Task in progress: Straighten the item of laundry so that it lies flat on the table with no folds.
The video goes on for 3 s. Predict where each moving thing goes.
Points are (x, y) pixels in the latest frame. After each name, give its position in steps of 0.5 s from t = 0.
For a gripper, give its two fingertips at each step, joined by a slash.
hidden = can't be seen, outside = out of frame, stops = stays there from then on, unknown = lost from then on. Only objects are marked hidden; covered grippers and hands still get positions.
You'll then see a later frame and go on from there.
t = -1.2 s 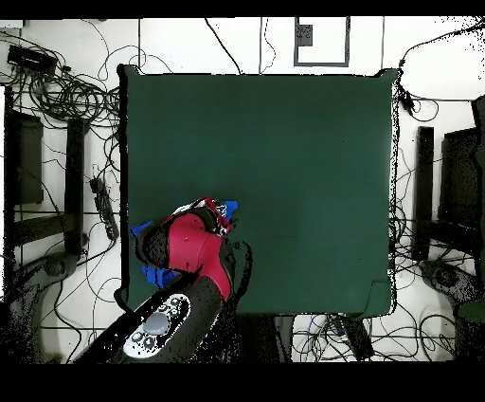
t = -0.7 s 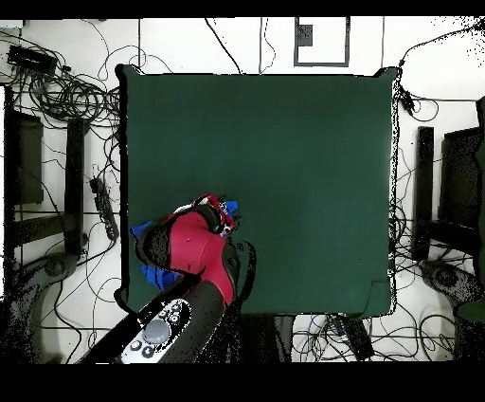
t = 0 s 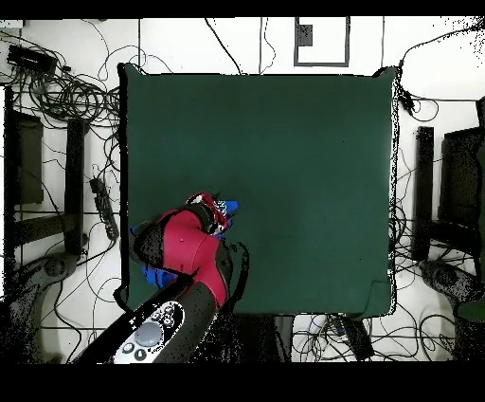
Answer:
gripper: (224, 197)/(233, 210) (218, 202)/(227, 215) (222, 205)/(230, 217) (216, 203)/(224, 215) (211, 201)/(219, 213) (212, 206)/(213, 206) (214, 207)/(214, 207)

